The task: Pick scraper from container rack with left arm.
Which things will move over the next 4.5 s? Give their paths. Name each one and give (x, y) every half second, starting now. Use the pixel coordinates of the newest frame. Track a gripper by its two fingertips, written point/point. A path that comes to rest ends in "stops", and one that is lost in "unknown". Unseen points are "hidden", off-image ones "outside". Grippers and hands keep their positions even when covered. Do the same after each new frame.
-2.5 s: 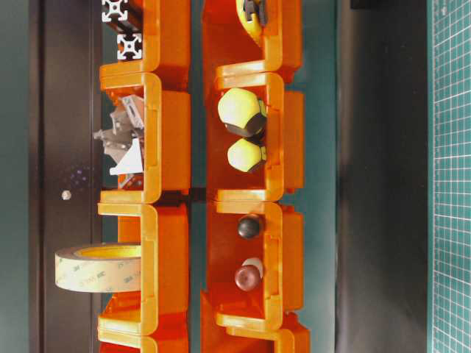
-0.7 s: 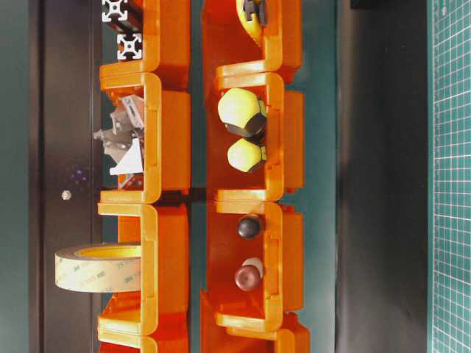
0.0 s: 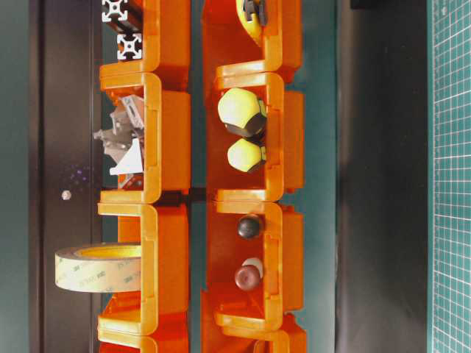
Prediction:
wooden-handled metal scraper: hidden hidden (179, 343) (107, 235) (235, 200) (296, 138) hidden hidden hidden hidden
black robot gripper: outside outside outside outside (130, 248)/(170, 269) (210, 176)/(247, 193) (216, 175)/(279, 215) (221, 175)/(312, 236) (200, 236)/(251, 272) (179, 296)/(186, 302)

